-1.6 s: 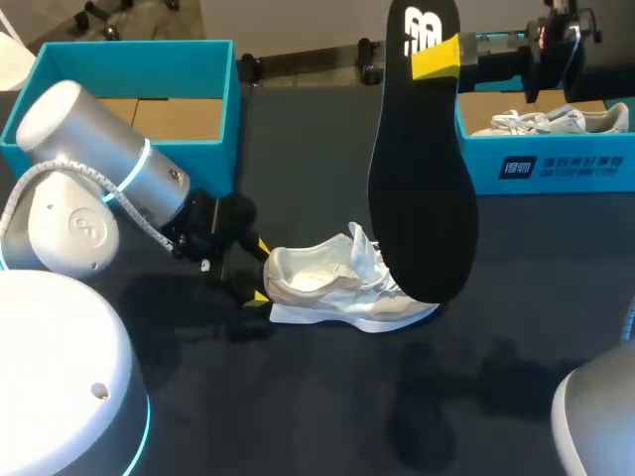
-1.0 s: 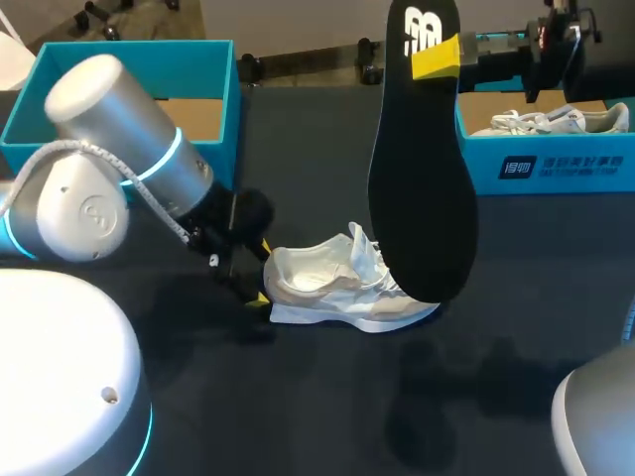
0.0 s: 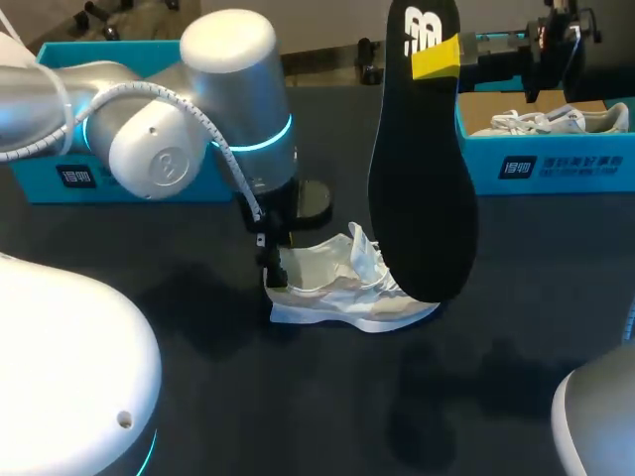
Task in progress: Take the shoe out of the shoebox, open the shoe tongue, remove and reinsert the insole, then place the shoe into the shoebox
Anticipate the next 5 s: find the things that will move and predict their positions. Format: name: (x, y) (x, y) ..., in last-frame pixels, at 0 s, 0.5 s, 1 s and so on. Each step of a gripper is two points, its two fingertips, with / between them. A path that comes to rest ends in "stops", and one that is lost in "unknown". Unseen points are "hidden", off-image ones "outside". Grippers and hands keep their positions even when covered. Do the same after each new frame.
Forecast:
white sneaker: (347, 285) (347, 285) (347, 285) (347, 285) (347, 285) (347, 285) (347, 285) (345, 284) (342, 283) (339, 282) (331, 276)
robot's left gripper: (284, 245)/(282, 288) (283, 246)/(281, 288) (283, 246)/(281, 288) (287, 241)/(286, 284) (302, 220)/(300, 264) (317, 215)/(317, 256) (332, 230)/(333, 267) (335, 247)/(336, 272) (337, 266)/(337, 268) (328, 257)/(327, 259) (323, 245)/(321, 245)

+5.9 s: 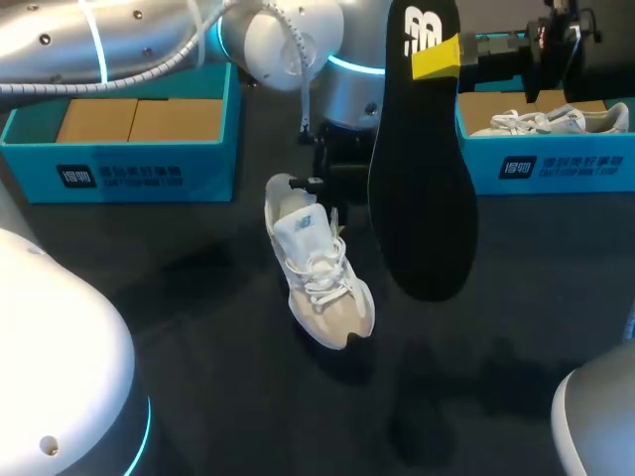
white sneaker: (317, 266) (325, 272) (337, 287) (344, 298) stops
black and blue insole: (423, 155) (423, 155) (423, 155) (423, 155) (430, 140) (458, 118) (476, 112) (477, 121) (470, 123) (451, 109) (418, 84)
robot's left gripper: (325, 240)/(323, 240) (338, 247)/(335, 246) (354, 271)/(351, 271) (368, 277)/(353, 274) (397, 248)/(346, 243) (393, 201)/(338, 205) (373, 162)/(314, 174) (341, 144)/(280, 163) (339, 126)/(283, 156) (321, 79)/(275, 124) (304, 64)/(270, 112)
robot's right gripper: (413, 71)/(413, 72) (413, 71)/(413, 72) (413, 71)/(413, 72) (413, 71)/(413, 72) (417, 63)/(417, 64) (458, 26)/(458, 28) (475, 26)/(475, 28) (476, 45)/(476, 47) (477, 47)/(477, 49) (457, 28)/(457, 30) (414, 14)/(414, 16)

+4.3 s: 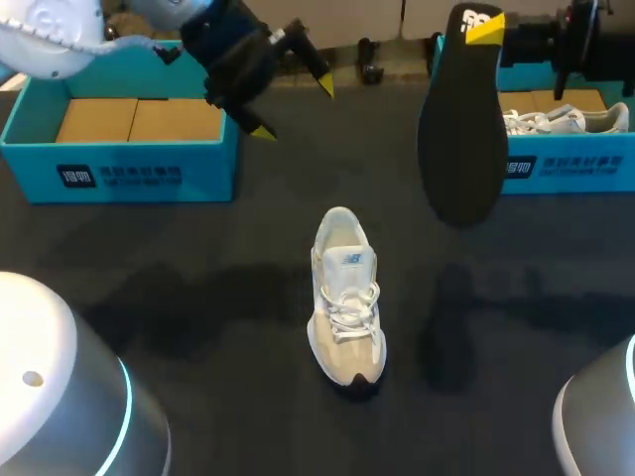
black and blue insole: (463, 119) (433, 94) (396, 84) (363, 93) (342, 98) (327, 97) (328, 92) (324, 88) (319, 86) stops
robot's left gripper: (327, 93)/(277, 133) (312, 68)/(273, 115) (294, 57)/(270, 105) (294, 45)/(292, 96) (318, 44)/(323, 96) (323, 62)/(325, 88) (323, 80)/(324, 84) (321, 79)/(321, 83) stops
robot's right gripper: (466, 40)/(466, 42) (431, 19)/(431, 21) (387, 14)/(387, 16) (347, 27)/(347, 29) (320, 35)/(320, 37) (319, 35)/(319, 37) (321, 35)/(322, 37) (341, 21)/(342, 64) (395, 35)/(395, 93) (443, 40)/(437, 98) (444, 38)/(438, 97)

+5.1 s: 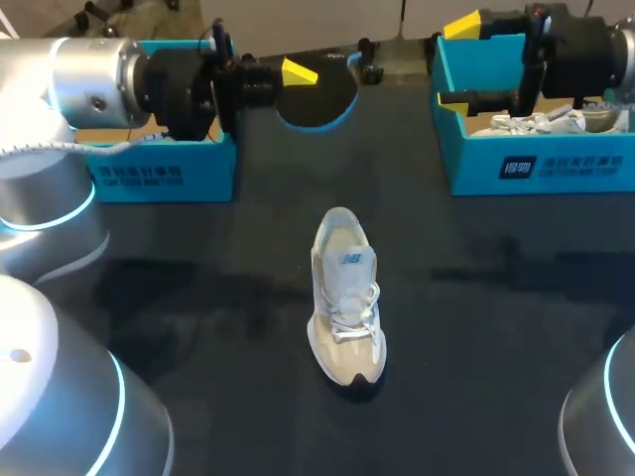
black and blue insole: (319, 89) (316, 86) (316, 78) (315, 80) (315, 84) (317, 92) (318, 103) (324, 108) (331, 112) (335, 114) (335, 115)
robot's left gripper: (316, 82)/(316, 87) (312, 80)/(312, 85) (312, 74)/(312, 78) (309, 71)/(309, 73) (309, 64)/(308, 64) (310, 65)/(310, 62) (313, 73)/(312, 69) (317, 77)/(316, 73) (325, 84)/(325, 81) stops
robot's right gripper: (444, 39)/(438, 97) (444, 39)/(438, 97) (444, 39)/(438, 97) (444, 39)/(438, 97) (444, 39)/(438, 97) (444, 39)/(438, 97) (440, 45)/(437, 101) (411, 42)/(420, 95) (394, 16)/(418, 70) (366, 9)/(413, 57) (338, 12)/(400, 46)

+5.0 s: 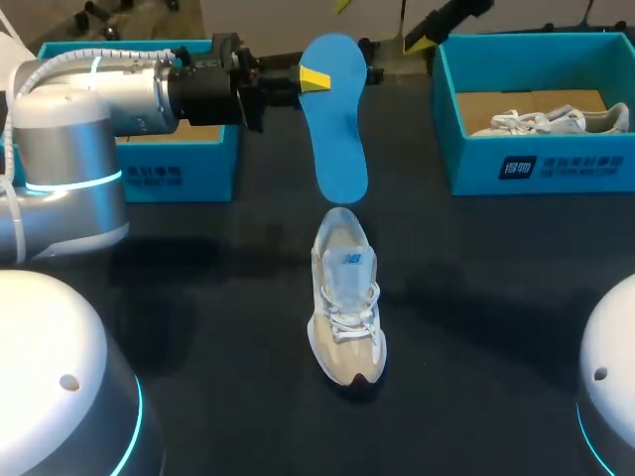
robot's right gripper: (338, 12)/(400, 46) (323, 13)/(394, 33) (304, 28)/(379, 34) (296, 32)/(371, 31) (295, 31)/(370, 30) (303, 27)/(377, 29) (334, 16)/(407, 30) (357, 9)/(425, 38) outside/(425, 34) outside/(416, 44) outside/(416, 52)

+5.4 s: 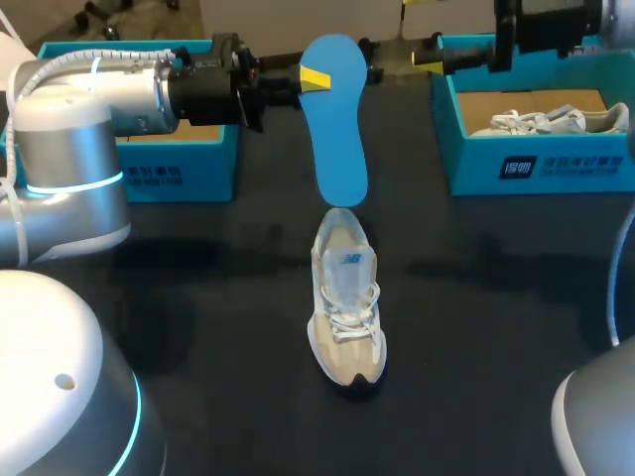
black and blue insole: (335, 117) (335, 117) (335, 117) (335, 117) (329, 118) (325, 95) (329, 72) (328, 63) (324, 70) (312, 80) (307, 86)
robot's left gripper: (330, 86)/(329, 83) (330, 86)/(329, 83) (330, 86)/(329, 83) (330, 86)/(329, 83) (327, 91)/(327, 89) (323, 81)/(323, 80) (326, 67)/(326, 68) (324, 65)/(324, 68) (321, 71)/(321, 75) (308, 83)/(308, 87) (304, 88)/(304, 92)
robot's right gripper: (404, 2)/(412, 58) (429, 48)/(433, 96) (447, 73)/(445, 120) stops

